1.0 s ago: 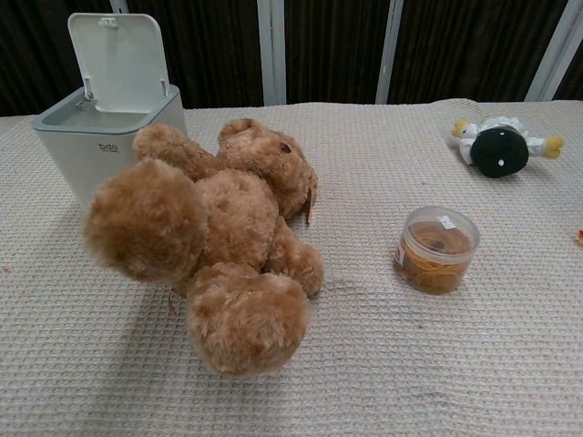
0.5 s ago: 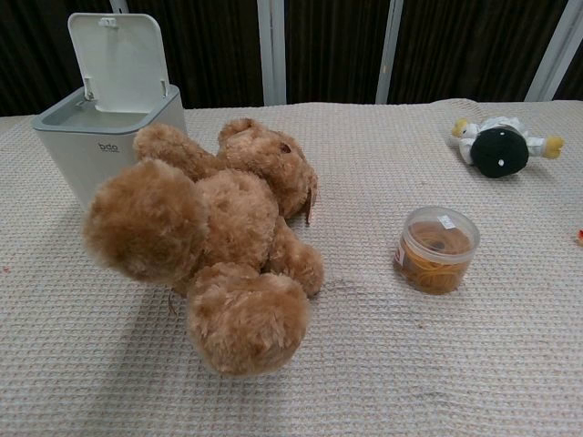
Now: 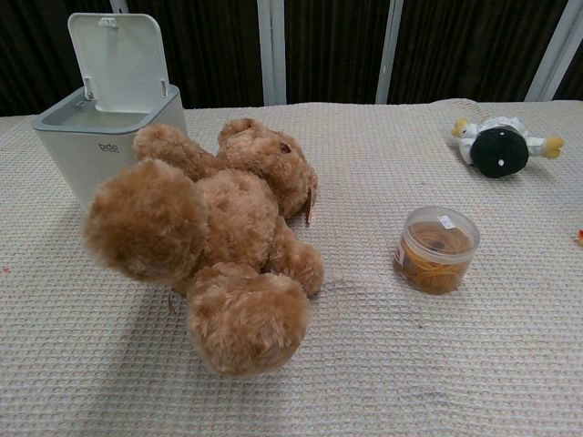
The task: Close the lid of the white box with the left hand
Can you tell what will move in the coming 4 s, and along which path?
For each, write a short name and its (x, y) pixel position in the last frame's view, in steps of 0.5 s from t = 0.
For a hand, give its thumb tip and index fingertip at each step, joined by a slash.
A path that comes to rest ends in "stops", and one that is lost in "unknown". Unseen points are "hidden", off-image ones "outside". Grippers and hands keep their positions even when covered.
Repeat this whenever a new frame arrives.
white box lid: (119, 62) (119, 62) (119, 62) (119, 62) (118, 62) (108, 66) (103, 84) (106, 104) (106, 106)
left robot hand: outside outside outside (88, 15)/(108, 2) (101, 27)/(103, 9) (76, 40)/(93, 22) (56, 70)/(82, 61) (61, 103)/(94, 108) (63, 113)/(96, 116)

